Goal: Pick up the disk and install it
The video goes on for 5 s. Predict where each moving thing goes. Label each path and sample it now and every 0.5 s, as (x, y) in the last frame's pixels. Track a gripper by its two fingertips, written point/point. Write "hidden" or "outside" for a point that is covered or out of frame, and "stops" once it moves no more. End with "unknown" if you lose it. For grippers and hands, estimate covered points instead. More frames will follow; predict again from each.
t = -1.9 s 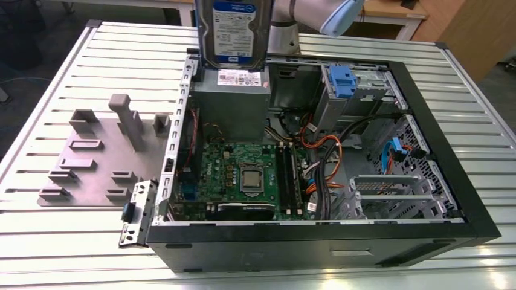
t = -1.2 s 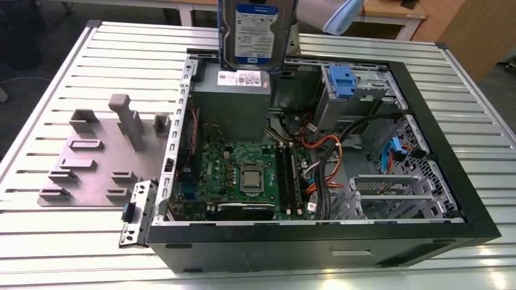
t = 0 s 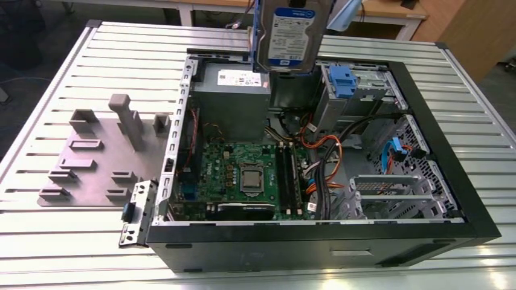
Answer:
hard disk in blue caddy: (290, 26) (291, 26) (292, 29) (294, 34) (295, 40) (297, 45) (298, 51) (300, 58) (303, 65) (305, 73) (307, 81)
gripper: outside/(294, 8) outside/(295, 8) (294, 1)/(296, 10) (295, 5)/(297, 15) (297, 11)/(299, 20) (298, 16)/(300, 26) (300, 22)/(302, 33) (301, 28)/(304, 39) (303, 34)/(306, 46) (305, 41)/(308, 54) (307, 49)/(310, 62)

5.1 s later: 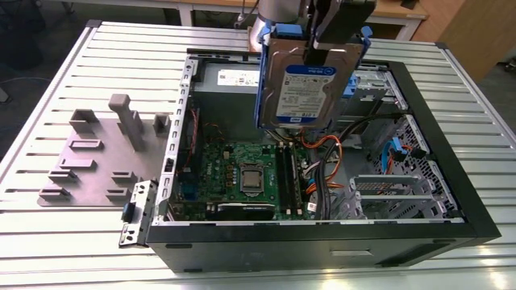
hard disk in blue caddy: (308, 83) (310, 92) (313, 102) (315, 112) (317, 123) (320, 135) (320, 139) (324, 139) (341, 140) (359, 141) (378, 141)
gripper: (308, 50)/(310, 64) (310, 58)/(313, 73) (312, 67)/(316, 83) (315, 77)/(319, 94) (318, 88)/(322, 105) (321, 99)/(325, 118) (322, 102)/(326, 122) (324, 102)/(329, 122) (342, 103)/(347, 122) (363, 104)/(370, 123) (384, 104)/(392, 124)

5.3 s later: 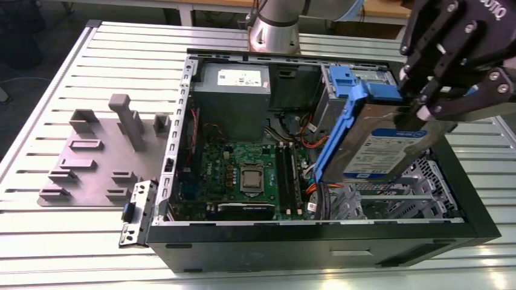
hard disk in blue caddy: (389, 142) (407, 143) (418, 145) (425, 147) (430, 149) (432, 150) (432, 151) (431, 153) (429, 154) (427, 156) (426, 157)
gripper: (396, 105)/(404, 124) (415, 106)/(425, 125) (431, 109)/(441, 127) (440, 113)/(450, 131) (448, 115)/(459, 133) (450, 115)/(461, 133) (449, 117)/(460, 135) (447, 119)/(458, 137) (445, 120)/(456, 138) (443, 121)/(453, 139) (441, 124)/(451, 142)

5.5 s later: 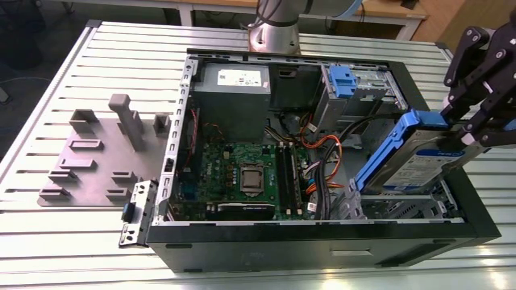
hard disk in blue caddy: (424, 159) (421, 161) (419, 163) (416, 165) (413, 167) (410, 170) (407, 173) (403, 176) (400, 179) (397, 181) (394, 184)
gripper: (438, 127)/(447, 145) (434, 132)/(443, 150) (433, 133)/(442, 150) (431, 136)/(439, 153) (427, 141)/(435, 158) (423, 146)/(430, 163) (419, 150)/(426, 167) (415, 155)/(423, 172) (412, 159)/(419, 176) (409, 164)/(415, 181) (406, 169)/(412, 185)

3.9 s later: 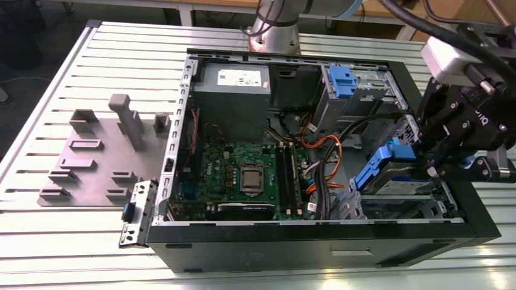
hard disk in blue caddy: (401, 179) (398, 181) (395, 183) (392, 185) (389, 188) (385, 191) (381, 194) (377, 198) stops
gripper: (413, 158)/(420, 175) (410, 163)/(416, 180) (407, 168)/(413, 184) (404, 172)/(410, 189) (403, 173)/(409, 190) (403, 172)/(410, 191) (402, 171)/(410, 192) (401, 169)/(409, 190) stops

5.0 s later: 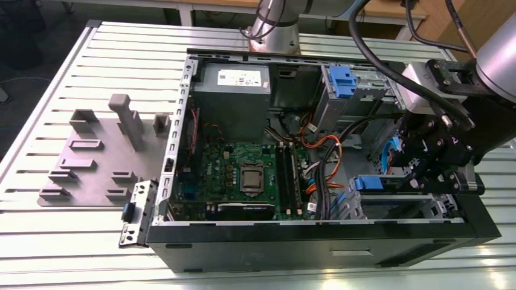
gripper: (399, 167)/(407, 187) (399, 167)/(407, 187) (402, 164)/(410, 184) (406, 159)/(414, 180) (405, 155)/(413, 175) (404, 150)/(412, 171) (402, 150)/(410, 170) (401, 151)/(409, 170) (401, 152)/(409, 172) stops

